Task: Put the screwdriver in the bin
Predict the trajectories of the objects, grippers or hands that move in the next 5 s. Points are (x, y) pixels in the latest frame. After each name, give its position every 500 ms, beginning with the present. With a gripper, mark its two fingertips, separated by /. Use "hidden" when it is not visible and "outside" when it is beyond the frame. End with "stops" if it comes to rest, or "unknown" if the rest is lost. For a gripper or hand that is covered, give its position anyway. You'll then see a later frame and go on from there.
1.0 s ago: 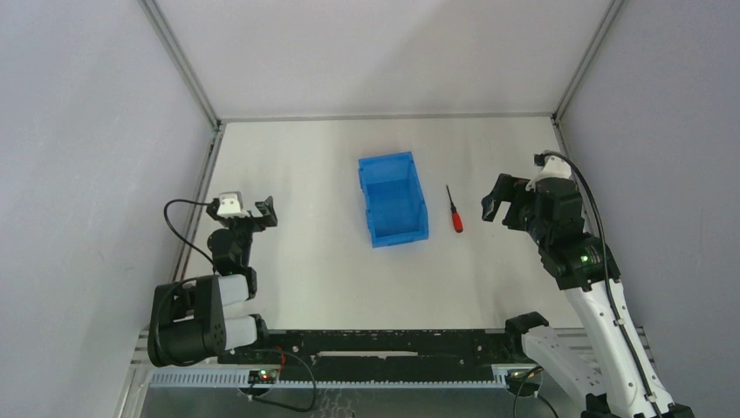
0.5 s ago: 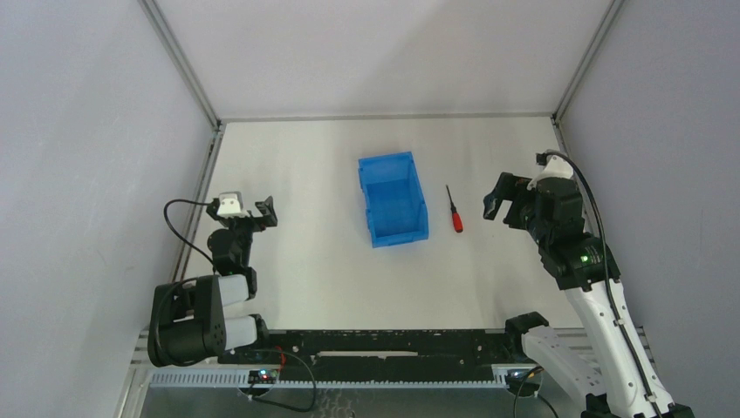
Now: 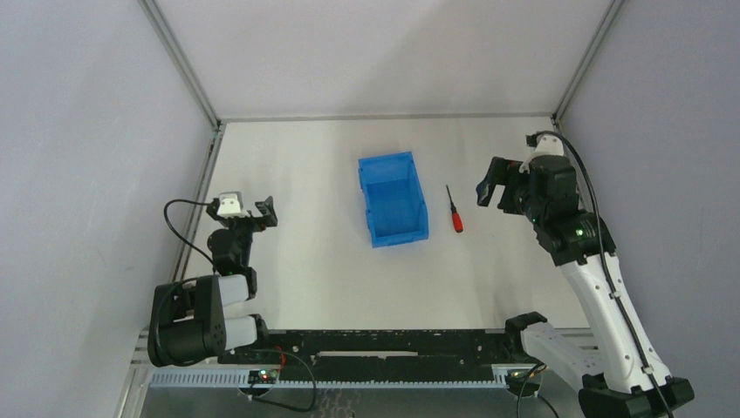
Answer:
red-handled screwdriver: (454, 209) (454, 209) (454, 209) (454, 209) (454, 209) (454, 209) (454, 209) (456, 206) (456, 190) (451, 162) (422, 157)
right gripper: (481, 204)/(519, 212) (468, 184)/(508, 188) (456, 187)/(490, 189) (448, 202)/(480, 204) (446, 210)/(474, 211) (448, 217)/(467, 216) (451, 216)/(462, 216) (453, 214)/(461, 213) (453, 199)/(462, 198) (448, 175)/(458, 174) (419, 170)/(430, 169)

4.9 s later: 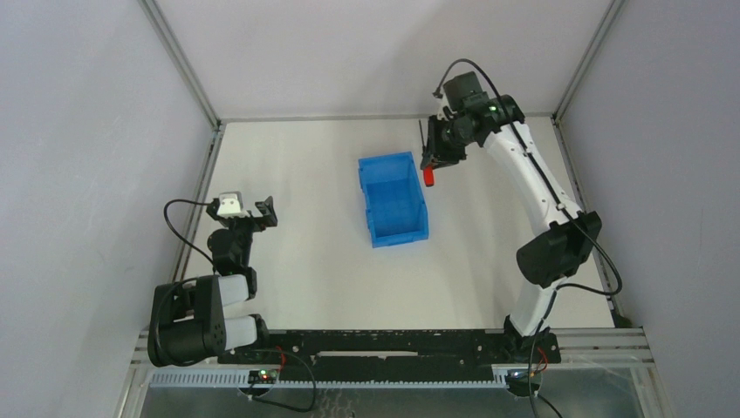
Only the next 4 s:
red-handled screwdriver: (425, 154) (398, 178) (390, 192) (390, 200) (389, 205) stops
right gripper: (422, 167)/(434, 166) (396, 189)/(405, 188) (388, 201)/(397, 200) (387, 209)/(396, 207) (386, 214)/(396, 212) (384, 215)/(399, 213) (382, 188)/(405, 185) (406, 164)/(439, 162) (465, 192)/(503, 197)

